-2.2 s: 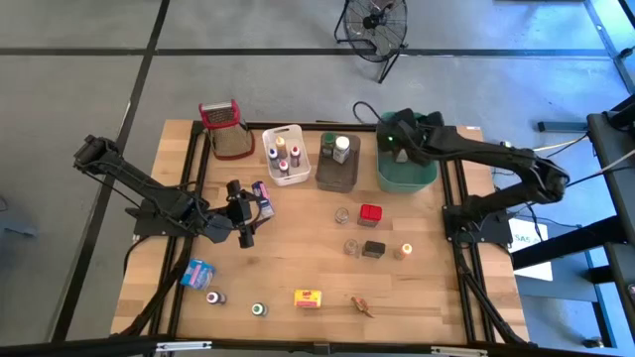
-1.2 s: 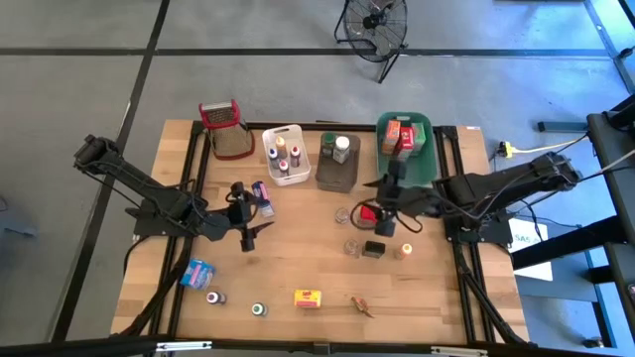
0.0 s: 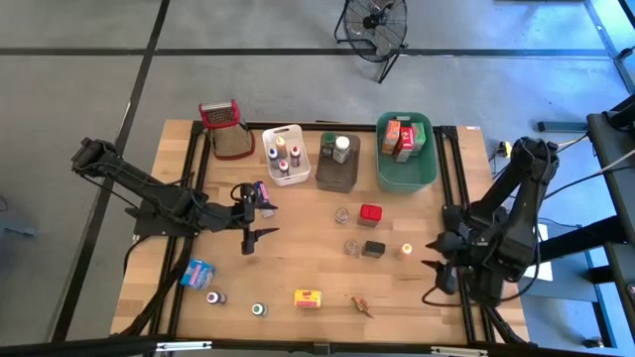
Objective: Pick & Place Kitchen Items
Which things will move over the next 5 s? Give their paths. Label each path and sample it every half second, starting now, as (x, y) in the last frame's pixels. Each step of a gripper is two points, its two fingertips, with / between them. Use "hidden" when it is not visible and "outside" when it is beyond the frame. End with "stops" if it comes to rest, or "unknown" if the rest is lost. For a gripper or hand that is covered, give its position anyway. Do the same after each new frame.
small bottle with cream cap: (403, 252) (403, 252) (403, 252) (402, 250) (402, 249) (402, 247) (402, 246) (405, 244) (389, 246) (358, 237) (343, 224)
robot's left gripper: (278, 209)/(279, 228) (282, 206)/(283, 226) (282, 205)/(283, 225) (283, 200)/(285, 220) (286, 204)/(286, 225) (286, 205)/(286, 225) (286, 205)/(286, 225) (286, 205)/(286, 225) (288, 205)/(288, 226) (308, 214)/(307, 236) (330, 200)/(328, 221)
robot's right gripper: (422, 262)/(426, 247) (411, 263)/(414, 250) (407, 258)/(411, 245) (401, 257)/(406, 244) (397, 255)/(402, 242) (396, 253)/(402, 240) (397, 252)/(401, 240) (399, 248)/(402, 241) (401, 254)/(403, 247) (357, 240)/(357, 232) (342, 225)/(342, 217)

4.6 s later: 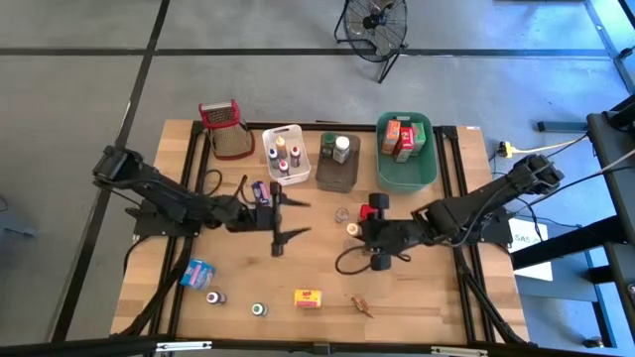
small bottle with cream cap: (352, 233) (341, 221) (336, 218) (332, 215) (332, 214) (331, 212) (318, 198) (292, 168) (285, 153) (289, 160) (291, 162)
robot's left gripper: (311, 206)/(312, 227) (333, 203)/(330, 224) (341, 205)/(338, 226) (343, 202)/(341, 222) (342, 208)/(342, 216) (342, 208)/(342, 216) (335, 199)/(335, 208) (298, 148)/(301, 156) (298, 144)/(301, 151) (307, 155)/(310, 162) (299, 151)/(303, 157)
robot's right gripper: (353, 235)/(353, 227) (342, 224)/(341, 216) (336, 219)/(336, 211) (333, 218)/(332, 210) (333, 219)/(332, 210) (333, 220)/(332, 209) (340, 213)/(343, 195) (357, 213)/(362, 195) (360, 213)/(366, 195) stops

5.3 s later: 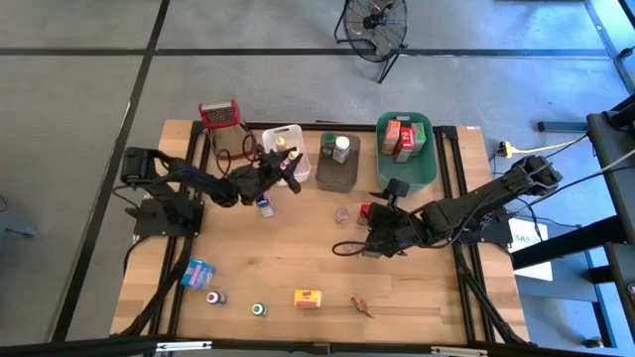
small bottle with cream cap: (289, 160) (289, 160) (291, 162) (295, 169) (294, 173) (297, 180) (300, 184) (300, 175) (300, 166) hidden hidden
robot's left gripper: (298, 149)/(303, 154) (296, 147)/(301, 151) (297, 152)/(302, 156) (302, 157)/(307, 161) (298, 160)/(305, 164) (290, 171)/(297, 173) (302, 171)/(309, 173) (298, 155)/(306, 155) (299, 149)/(306, 150) stops
robot's right gripper: (363, 211)/(370, 194) (362, 213)/(369, 195) (363, 213)/(369, 196) (363, 213)/(369, 196) (364, 213)/(369, 195) (367, 219)/(371, 201) (373, 238)/(373, 220) (381, 244)/(380, 226) stops

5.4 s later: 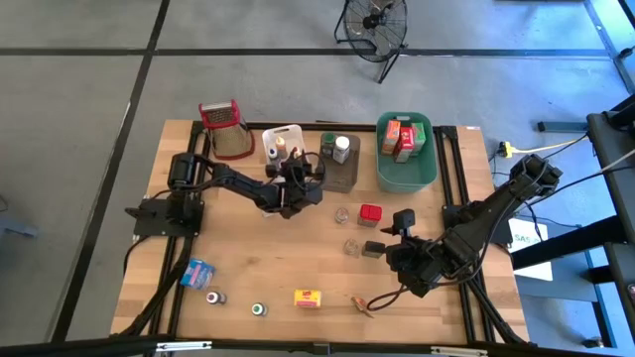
robot's left gripper: (296, 149)/(303, 149) (295, 150)/(303, 150) (295, 152)/(303, 153) (296, 153)/(304, 154) (307, 152)/(315, 157) (288, 169)/(295, 178) (259, 184)/(264, 194) (250, 190)/(254, 199) (254, 200)/(257, 208) (259, 205)/(262, 214) (263, 206)/(265, 216)
robot's right gripper: (383, 249)/(381, 231) (383, 249)/(381, 231) (383, 249)/(381, 230) (383, 248)/(382, 230) (379, 244)/(379, 225) (368, 259)/(362, 240) (345, 232)/(343, 214) (338, 223)/(338, 206) (340, 219)/(341, 203) stops

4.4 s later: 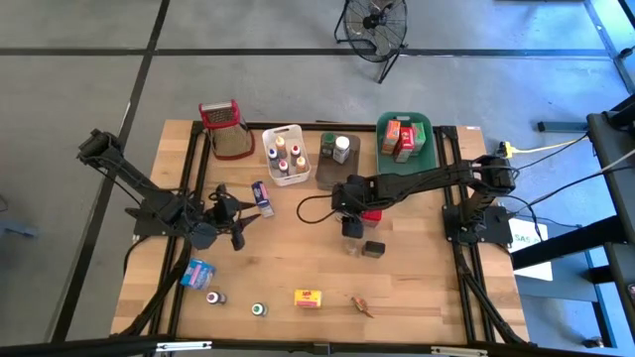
robot's right gripper: (342, 219)/(344, 203) (342, 219)/(344, 203) (339, 220)/(341, 204) (337, 221)/(339, 205) (338, 221)/(340, 206) (338, 220)/(340, 205) (339, 218)/(341, 205) (339, 218)/(340, 208) (331, 217)/(332, 205) (330, 179)/(331, 167) (325, 174)/(327, 164)

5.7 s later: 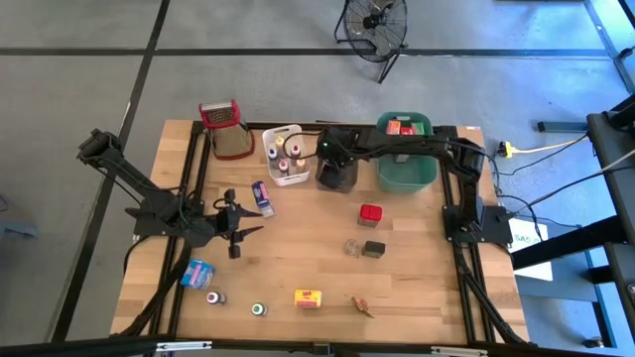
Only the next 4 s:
robot's right gripper: (325, 169)/(329, 159) (326, 166)/(330, 157) (323, 167)/(328, 159) (321, 166)/(327, 157) (317, 170)/(323, 159) (317, 173)/(325, 160) (333, 192)/(339, 175) (357, 241)/(356, 220) (355, 262)/(351, 242)

